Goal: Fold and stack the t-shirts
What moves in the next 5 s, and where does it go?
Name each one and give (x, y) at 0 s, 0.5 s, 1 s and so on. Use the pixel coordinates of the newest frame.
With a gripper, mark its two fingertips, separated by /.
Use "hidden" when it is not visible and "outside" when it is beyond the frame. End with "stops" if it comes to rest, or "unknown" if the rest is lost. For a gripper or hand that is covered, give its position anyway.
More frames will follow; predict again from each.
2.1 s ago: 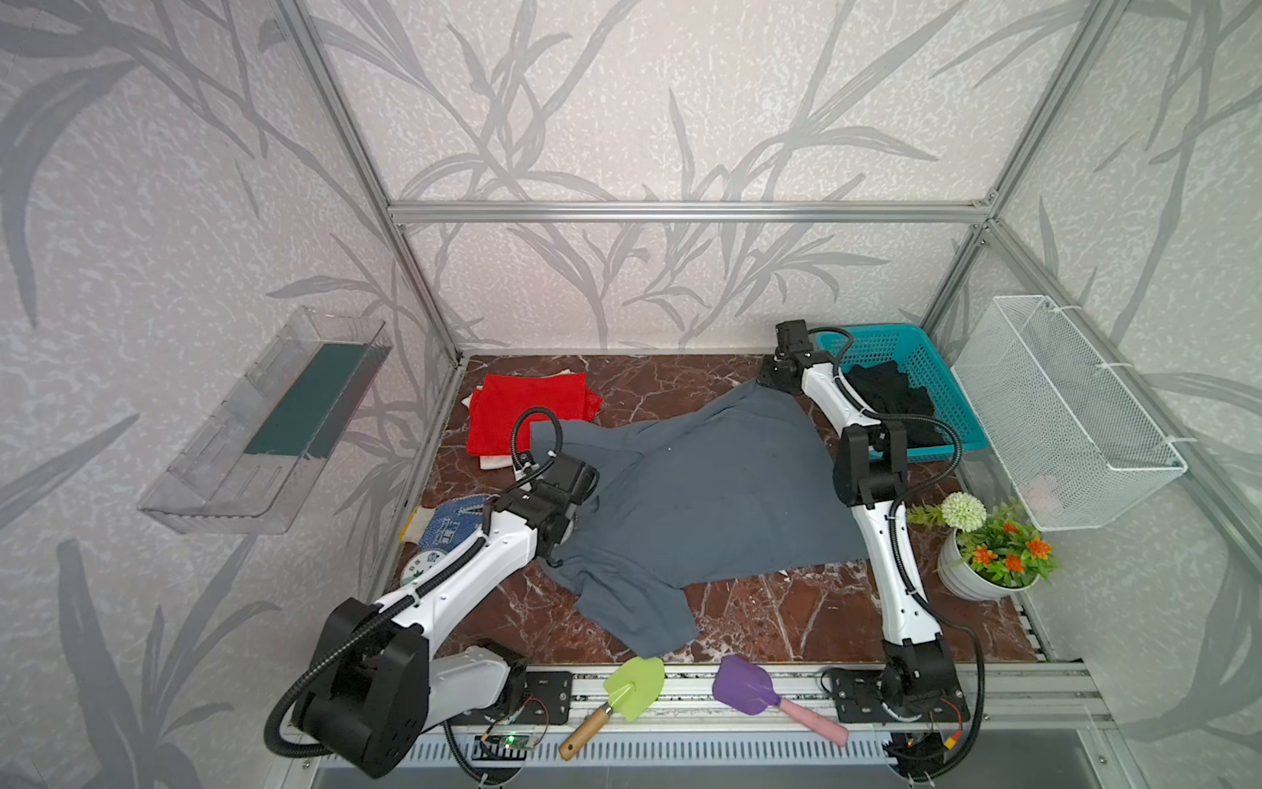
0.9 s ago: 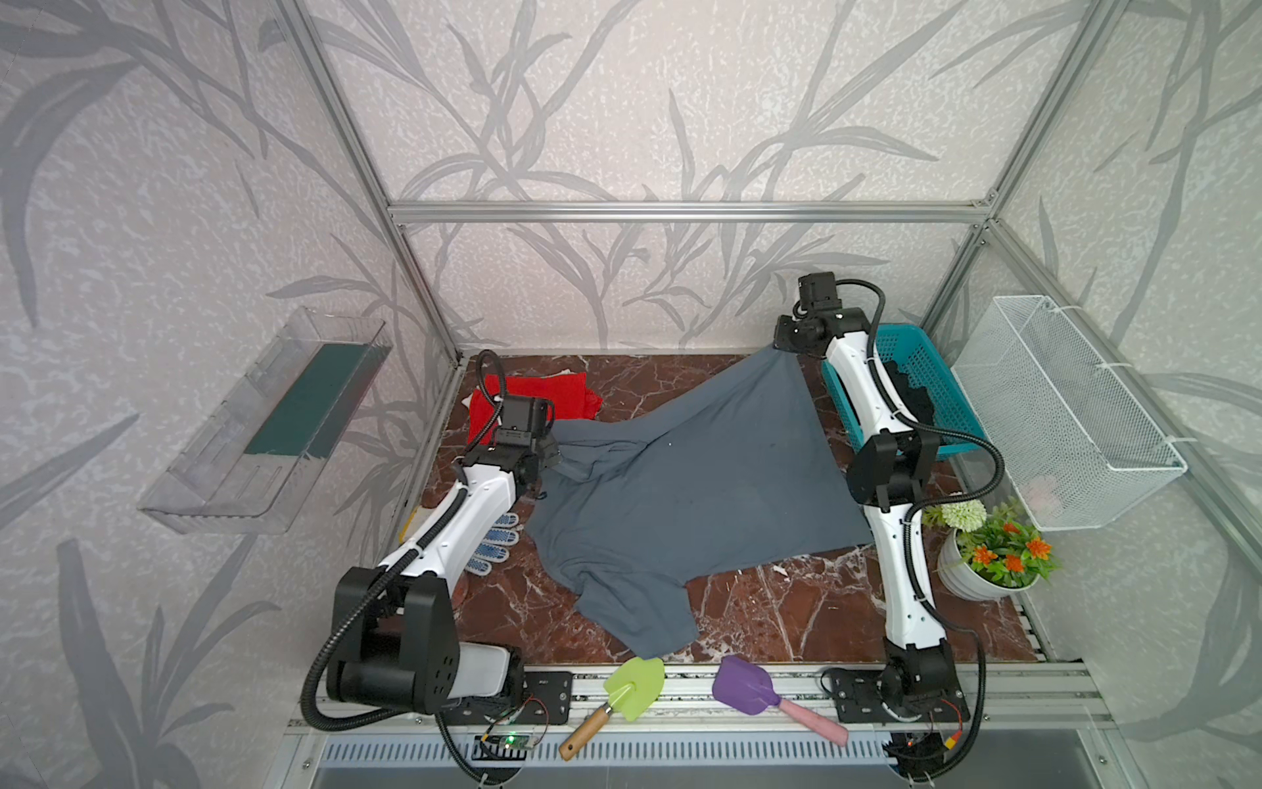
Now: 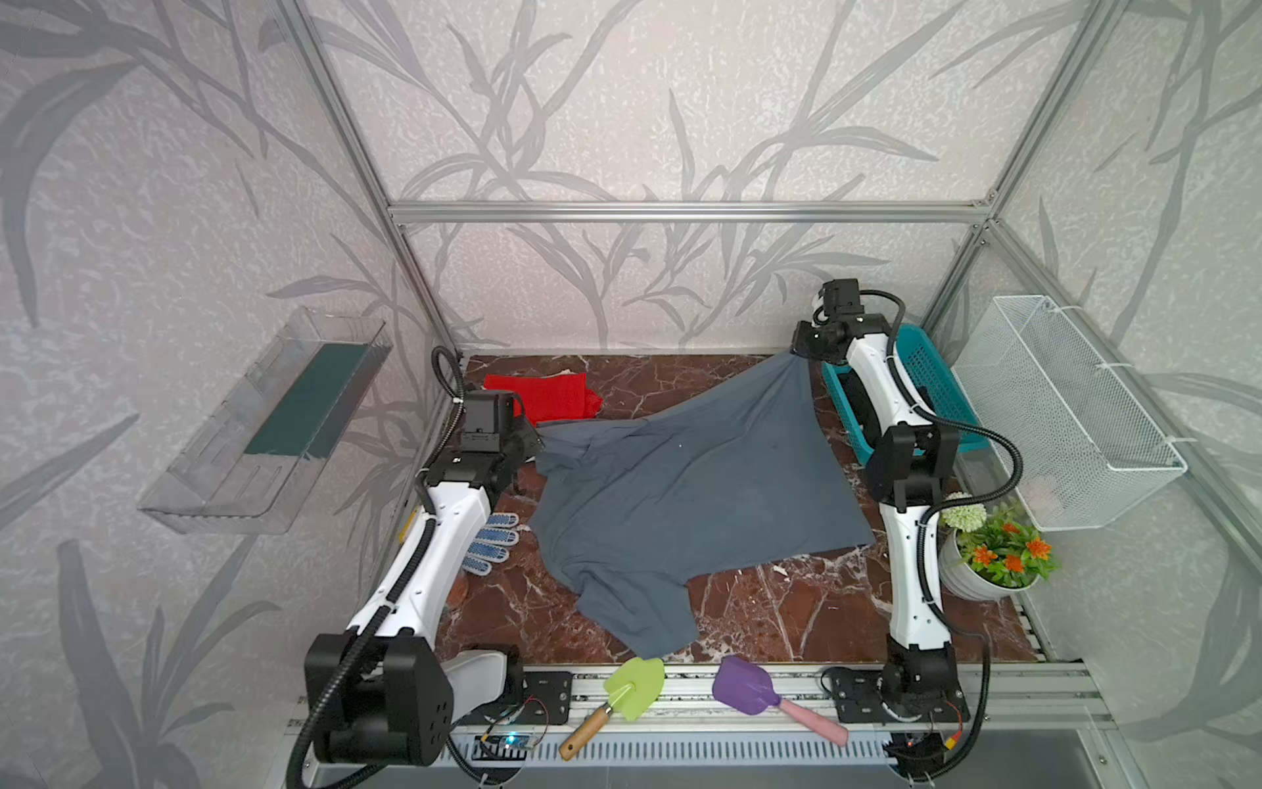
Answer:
robot's left gripper: (517, 437)/(518, 437) (520, 354)/(521, 354) (524, 314)/(524, 314) (524, 385)/(524, 385) (538, 438)/(539, 437) (554, 495)/(554, 495) (534, 531)/(550, 522) (568, 491)/(581, 485) (566, 504)/(578, 498) stops
robot's right gripper: (798, 345)/(800, 346) (791, 326)/(793, 326) (788, 324)/(790, 325) (787, 347)/(788, 348) (802, 368)/(803, 368) (805, 378)/(807, 378) (782, 369)/(805, 371) (683, 475)/(696, 469) (636, 502)/(648, 495) (628, 499)/(638, 493) (629, 502)/(638, 497)

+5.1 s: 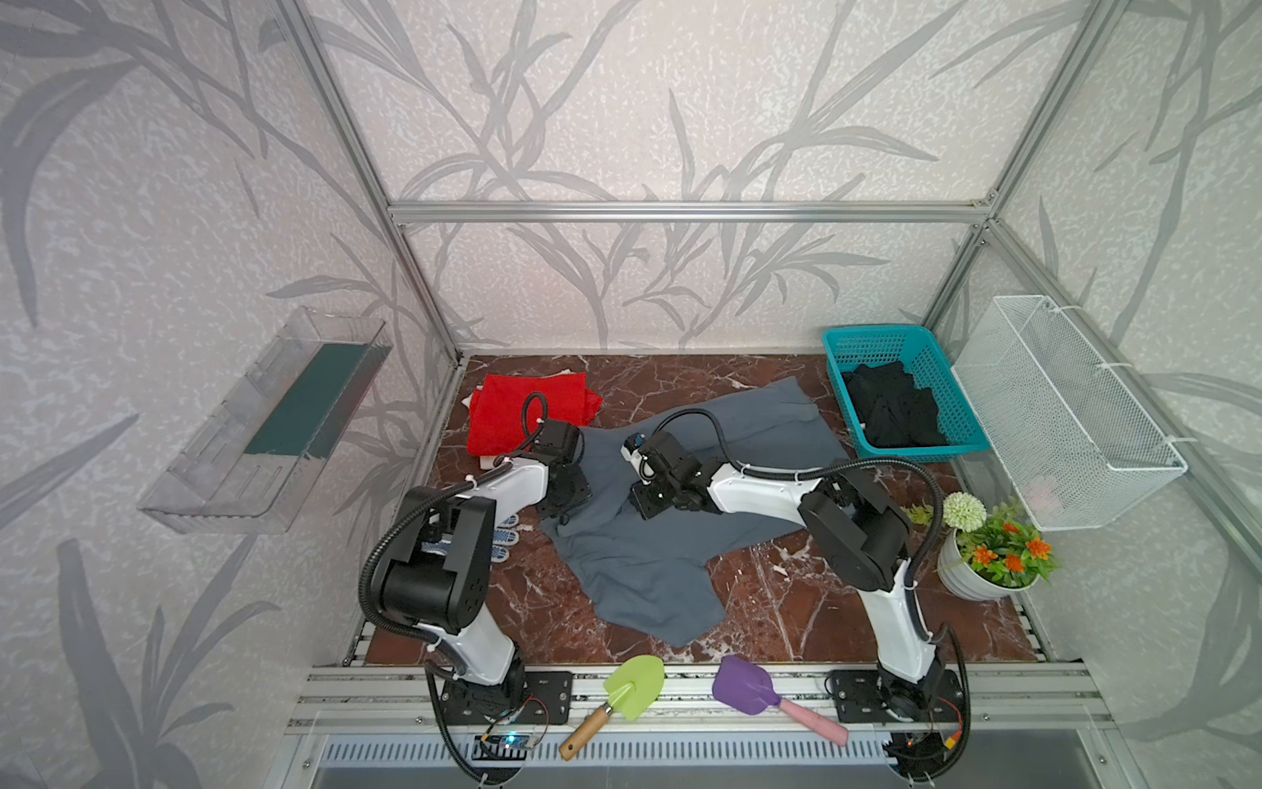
robot's left gripper: (564, 504)/(577, 498) (565, 504)/(577, 498) (565, 505)/(578, 498) (565, 505)/(578, 498) (566, 505)/(579, 498) (566, 505)/(579, 498) (567, 504)/(579, 498) (566, 505)/(580, 498) (540, 486)/(558, 477) (535, 450)/(551, 441) (545, 439)/(545, 439)
robot's right gripper: (628, 501)/(637, 496) (617, 490)/(626, 485) (608, 498)/(622, 490) (612, 496)/(631, 485) (629, 488)/(633, 485) (647, 492)/(649, 491) (663, 496)/(673, 491) (647, 500)/(659, 494) (668, 514)/(680, 509) (698, 496)/(711, 493) (737, 464)/(750, 463)

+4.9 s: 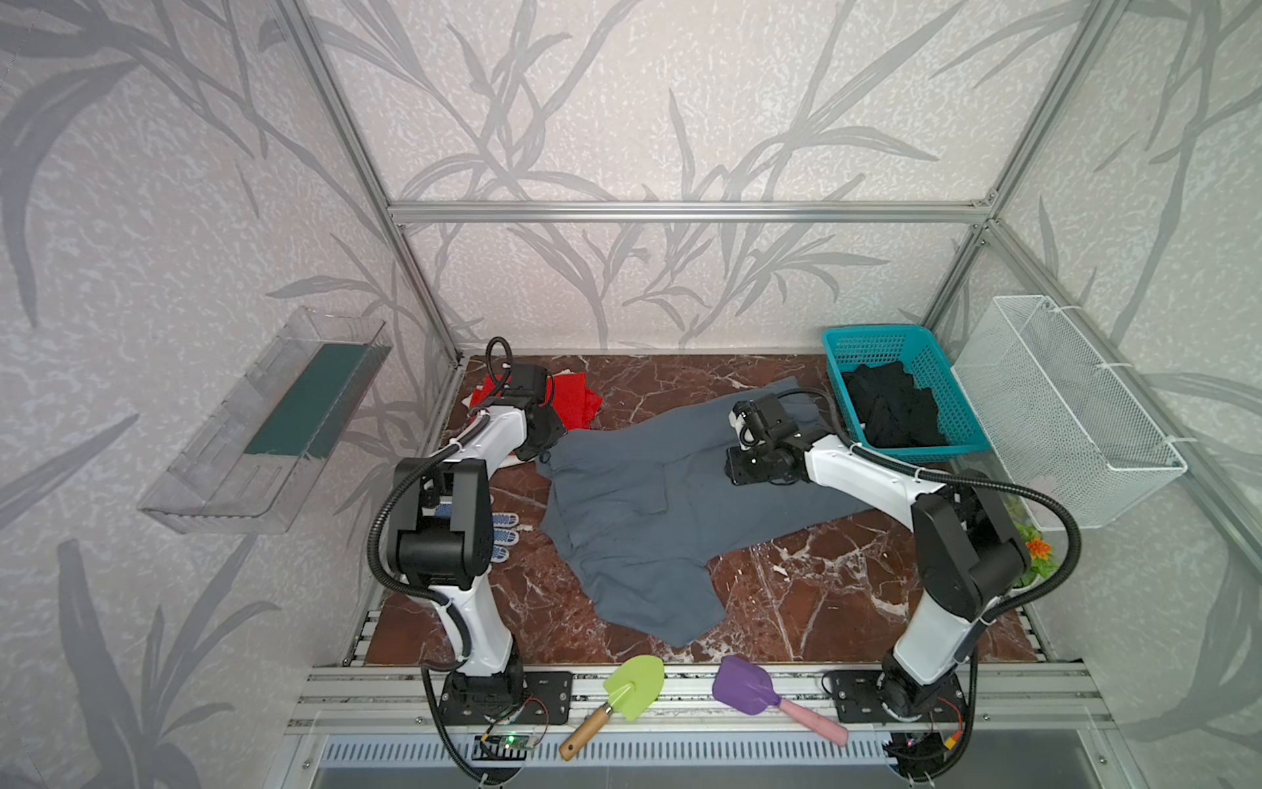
grey t-shirt: (692, 495) (666, 491) (643, 484) stops
robot's left gripper: (545, 440)/(546, 440) (525, 409)/(526, 409) (505, 378)/(509, 377) (478, 391)/(500, 384) (505, 424)/(527, 415) (548, 491)/(569, 482) (545, 508)/(566, 498) (549, 507)/(569, 498) (572, 514)/(594, 507) (573, 607)/(598, 603) (577, 602)/(596, 597)
robot's right gripper: (725, 471)/(738, 470) (766, 426)/(780, 426) (746, 382)/(765, 384) (743, 371)/(761, 373) (748, 380)/(760, 381) (754, 380)/(755, 380) (761, 368)/(762, 369) (763, 358)/(780, 360) (753, 413)/(777, 413) (709, 524)/(732, 517) (709, 529)/(732, 525)

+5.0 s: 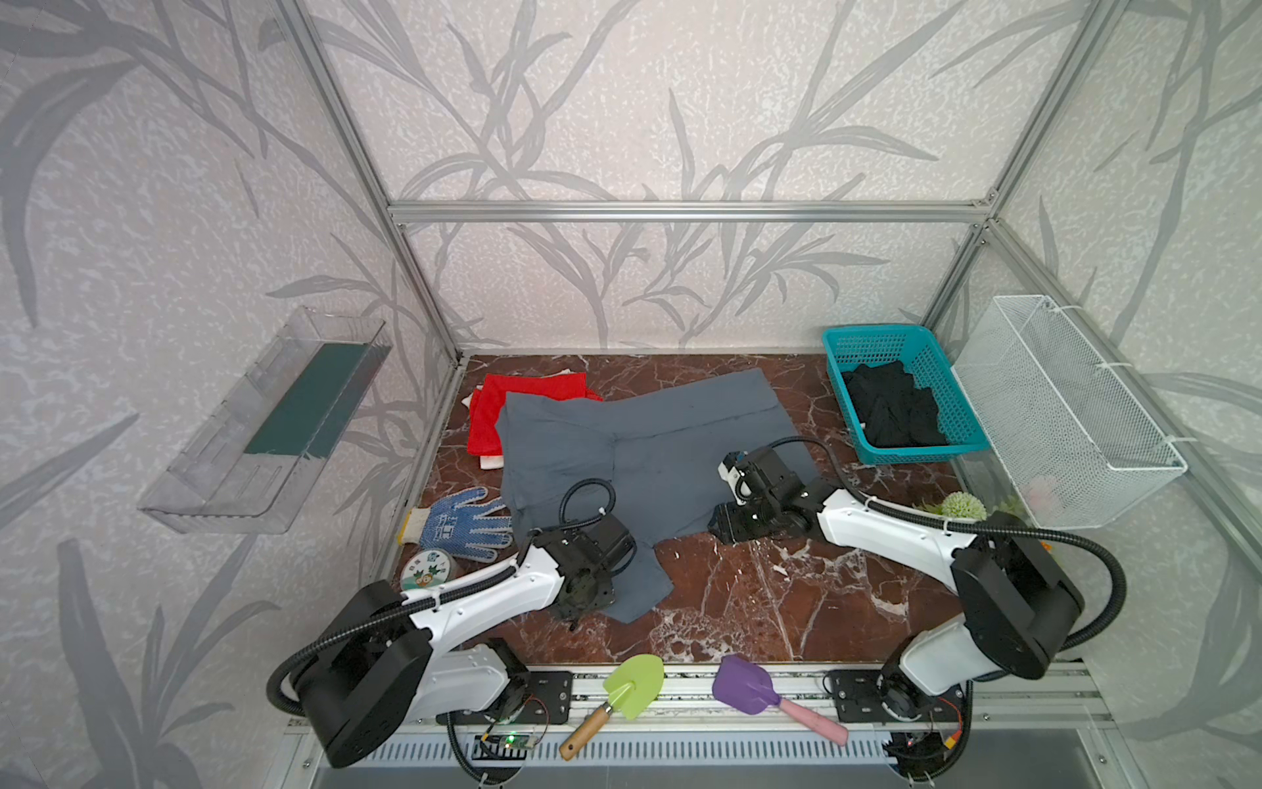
robot's left gripper: (577, 602)/(596, 597) (588, 575)/(589, 575) (595, 548)/(595, 548) (607, 518)/(627, 517) (579, 526)/(592, 522) (585, 554)/(600, 549) (607, 560)/(607, 560) (584, 561)/(609, 551) (581, 552)/(601, 542) (598, 552)/(599, 551) (621, 581)/(626, 579)
robot's right gripper: (709, 529)/(732, 525) (716, 507)/(741, 506) (729, 514)/(755, 516) (717, 514)/(741, 511) (703, 518)/(725, 513) (702, 515)/(724, 511) (709, 506)/(730, 503) (711, 502)/(730, 500) (706, 502)/(724, 501) (687, 523)/(706, 521) (685, 521)/(705, 520)

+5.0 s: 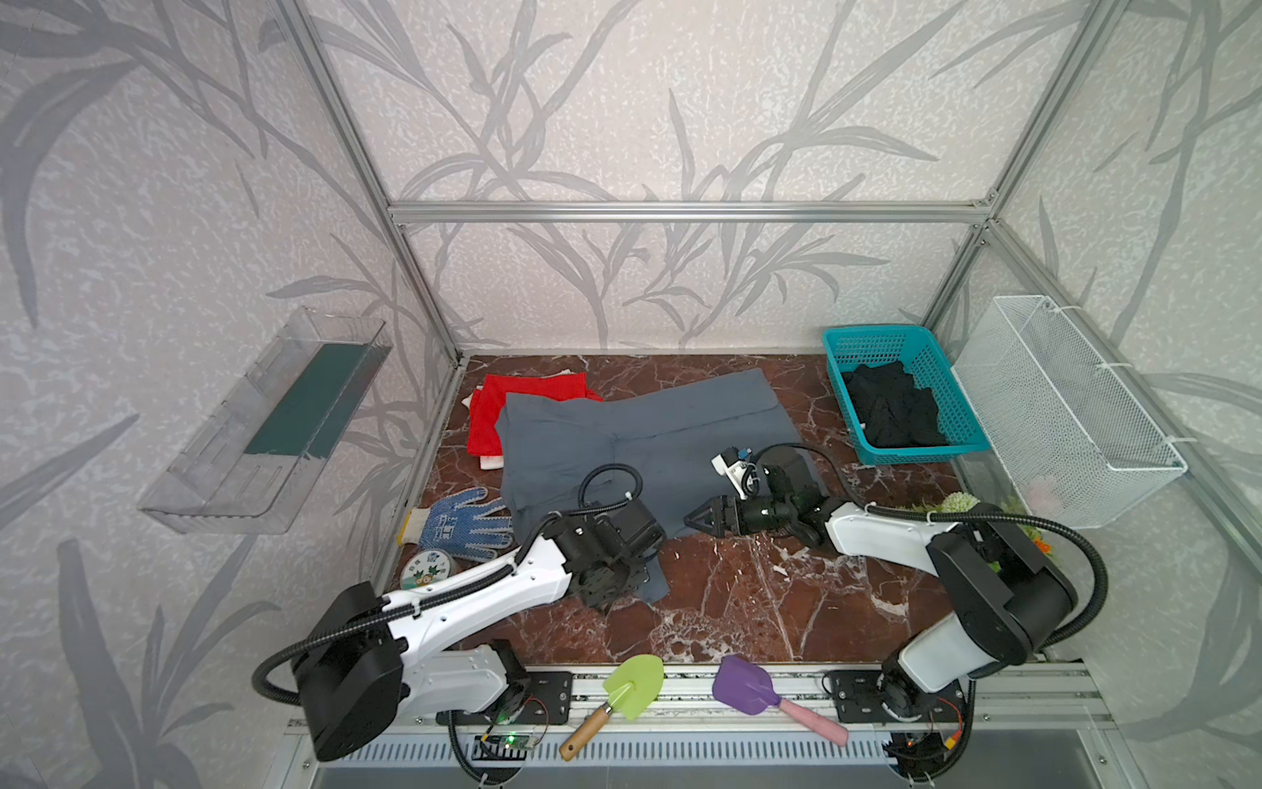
robot's left gripper: (621, 581)/(626, 579) (604, 579)/(615, 575) (587, 612)/(602, 608) (586, 616)/(601, 612) (591, 618)/(592, 617) (559, 625)/(559, 625) (561, 624)/(561, 623) (562, 623)/(563, 623) (540, 615)/(540, 615) (541, 589)/(542, 589) (533, 523)/(533, 523)
robot's right gripper: (685, 521)/(705, 520) (685, 523)/(704, 522) (684, 521)/(703, 520) (684, 524)/(704, 524) (691, 516)/(712, 519) (758, 500)/(785, 513) (806, 505)/(834, 516) (814, 501)/(822, 504) (828, 499)/(830, 499) (829, 514)/(831, 514) (809, 464)/(810, 464)

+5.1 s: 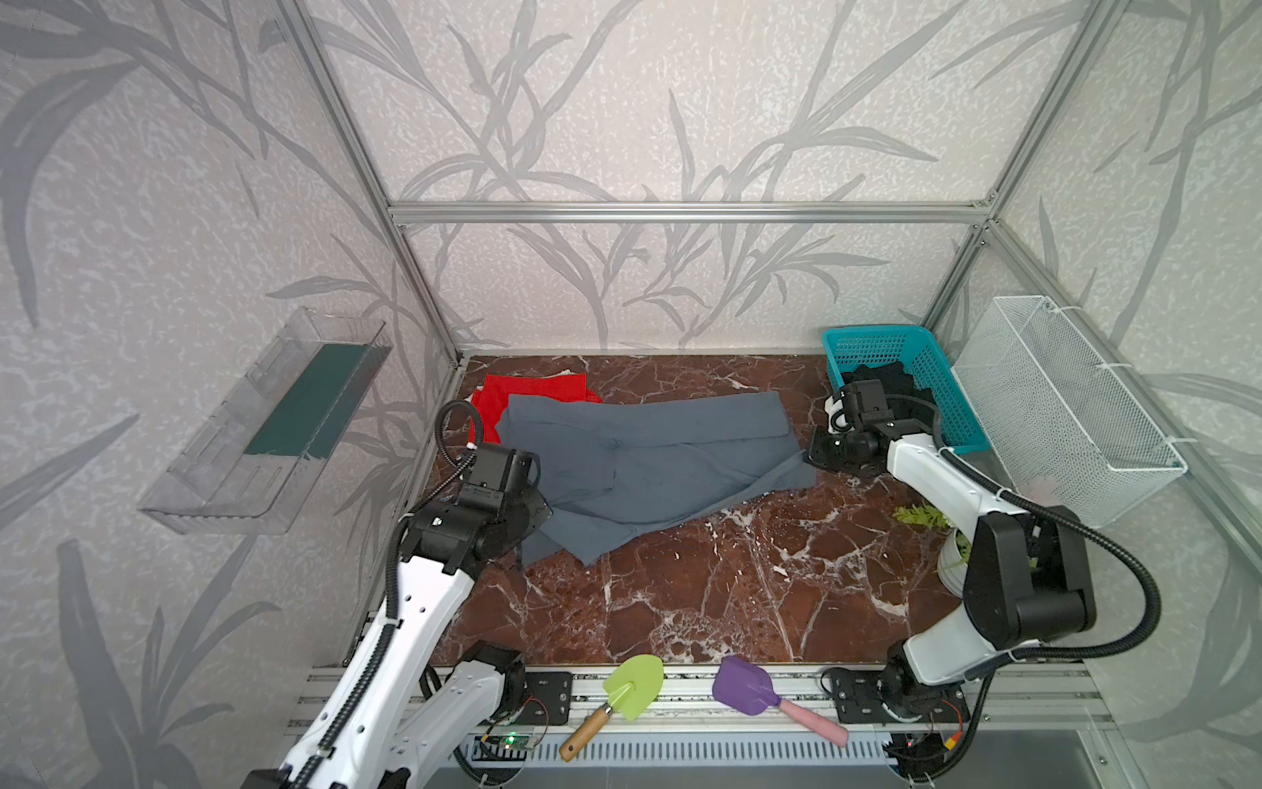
robot's left gripper: (528, 512)/(528, 511) (516, 461)/(517, 460) (515, 443)/(522, 438) (557, 450)/(573, 443) (578, 494)/(595, 491) (577, 488)/(592, 487) (579, 492)/(593, 491) (586, 493)/(587, 493) (582, 466)/(583, 466) (589, 416)/(590, 416) (559, 424)/(577, 422)
robot's right gripper: (806, 455)/(807, 456) (788, 431)/(789, 431) (775, 417)/(792, 422) (775, 453)/(795, 457) (787, 461)/(806, 465) (789, 461)/(809, 466) stops

